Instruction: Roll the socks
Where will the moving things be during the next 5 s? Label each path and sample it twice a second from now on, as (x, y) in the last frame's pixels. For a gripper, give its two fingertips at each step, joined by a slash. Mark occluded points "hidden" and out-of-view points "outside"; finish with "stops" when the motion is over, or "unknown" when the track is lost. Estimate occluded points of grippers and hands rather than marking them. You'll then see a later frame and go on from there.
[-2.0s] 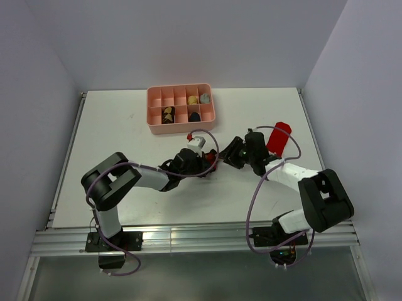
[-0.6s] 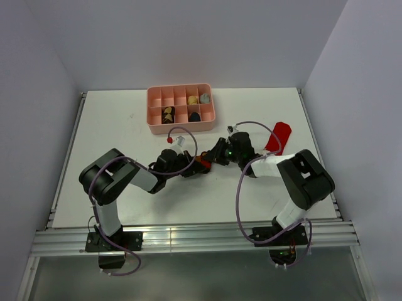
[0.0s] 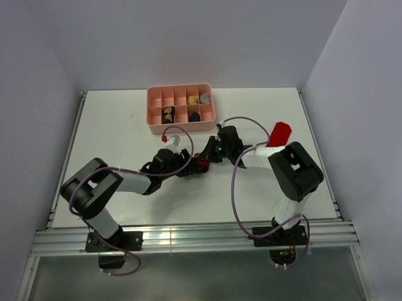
black argyle sock with red and orange diamonds: (201, 164) (201, 164) (203, 162) (205, 160) (206, 159) (206, 158) (208, 157) (212, 158) (213, 158) (210, 157) (203, 159)
robot's left gripper: (195, 167)/(202, 165) (191, 167)/(197, 167) (196, 165)/(197, 165) (198, 163)/(199, 163) (199, 163)/(200, 163) (197, 163)/(202, 163) (199, 162)/(210, 165) (203, 162)/(216, 168) (209, 165)/(213, 167) (207, 165)/(209, 166) (202, 165)/(204, 165)
robot's right gripper: (198, 158)/(200, 158) (198, 159)/(199, 160) (199, 159)/(201, 159) (209, 158)/(217, 162) (205, 160)/(210, 163) (209, 160)/(209, 160) (211, 159)/(211, 159) (211, 162)/(212, 162) (211, 162)/(211, 162) (211, 155)/(215, 157) (206, 148)/(208, 150)

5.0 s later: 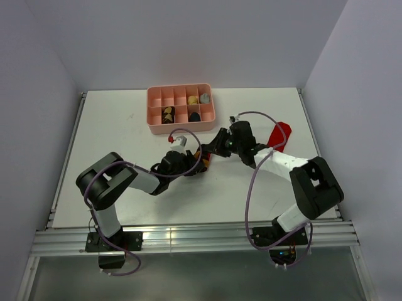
black argyle sock with red and orange diamonds: (203, 159) (201, 161) (199, 162) (203, 158) (213, 156) (212, 160) (210, 161) stops
robot's left gripper: (202, 165)/(203, 165) (200, 167)/(202, 166) (198, 167)/(204, 165) (203, 165)/(204, 165) (212, 162)/(213, 162) (214, 166)/(215, 166) (213, 166)/(214, 166) (197, 170)/(204, 172) (196, 169)/(200, 169) (197, 163)/(201, 162) (204, 160)/(205, 159)
robot's right gripper: (205, 148)/(208, 149) (200, 155)/(202, 156) (196, 157)/(197, 157) (201, 157)/(202, 157) (217, 147)/(228, 151) (211, 157)/(222, 162) (214, 160)/(215, 160) stops

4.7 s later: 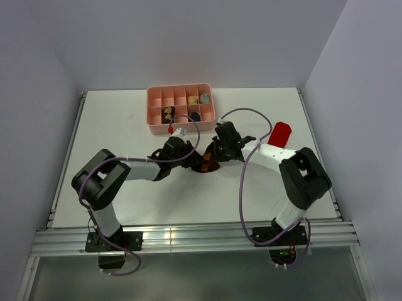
robot's right gripper: (215, 159)/(215, 159) (214, 159)/(215, 159) (210, 161)/(214, 160) (207, 161)/(211, 161) (205, 161)/(209, 162) (206, 160)/(207, 160) (204, 162)/(206, 163) (206, 161)/(210, 163) (211, 154)/(223, 159) (213, 162)/(220, 164) (218, 162)/(221, 163)

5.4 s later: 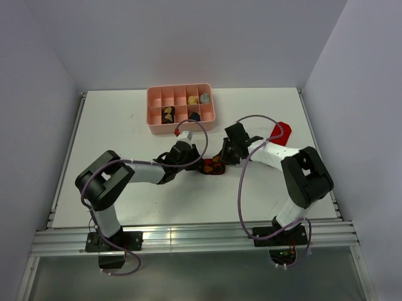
robot's left gripper: (200, 161)/(203, 161) (202, 164)/(205, 164) (203, 165)/(204, 165) (202, 164)/(203, 164) (200, 162)/(202, 162) (208, 166)/(217, 168) (209, 167)/(221, 171) (214, 166)/(225, 170) (219, 169)/(219, 169) (212, 172)/(212, 172) (208, 171)/(208, 171)
robot's right gripper: (220, 162)/(223, 163) (218, 163)/(221, 164) (221, 164)/(224, 165) (222, 164)/(225, 165) (221, 164)/(225, 164) (218, 163)/(222, 164) (218, 163)/(221, 164) (217, 163)/(221, 164) (218, 163)/(221, 164) (210, 149)/(218, 153) (216, 162)/(226, 167)

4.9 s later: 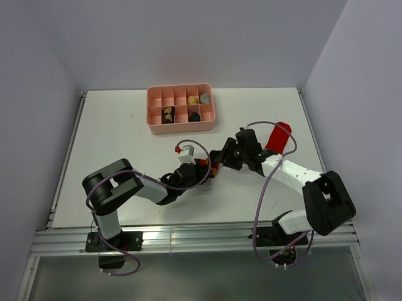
black argyle sock with red and orange diamonds: (210, 164) (207, 163) (206, 163) (205, 163) (206, 162) (211, 156) (213, 156) (214, 155) (214, 154) (218, 151) (220, 149)
robot's left gripper: (210, 171)/(210, 171) (205, 170)/(205, 170) (204, 170)/(204, 170) (203, 171)/(203, 171) (202, 171)/(204, 170) (197, 168)/(214, 172) (202, 165)/(217, 172) (210, 167)/(212, 168) (211, 163)/(211, 163) (215, 159)/(215, 159) (216, 156)/(216, 156)
robot's right gripper: (215, 159)/(224, 163) (211, 160)/(221, 164) (205, 164)/(213, 168) (203, 164)/(207, 167) (206, 165)/(206, 165) (211, 159)/(212, 159) (212, 161)/(214, 162) (213, 162)/(214, 162) (212, 157)/(215, 158) (214, 153)/(223, 160) (221, 155)/(229, 163)

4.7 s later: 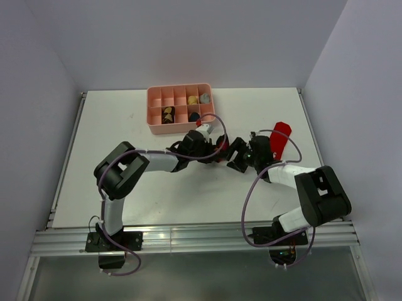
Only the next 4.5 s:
robot's left gripper: (216, 157)/(216, 157) (216, 156)/(216, 156) (216, 156)/(216, 156) (216, 157)/(216, 157) (217, 158)/(217, 158) (214, 160)/(216, 159) (194, 161)/(209, 163) (204, 149)/(222, 156) (207, 154)/(224, 163) (210, 154)/(221, 158)
robot's right gripper: (218, 155)/(227, 163) (221, 152)/(228, 161) (218, 145)/(225, 155) (218, 145)/(223, 153) (216, 143)/(222, 151) (218, 148)/(219, 149) (218, 149)/(220, 151) (217, 151)/(220, 153) stops

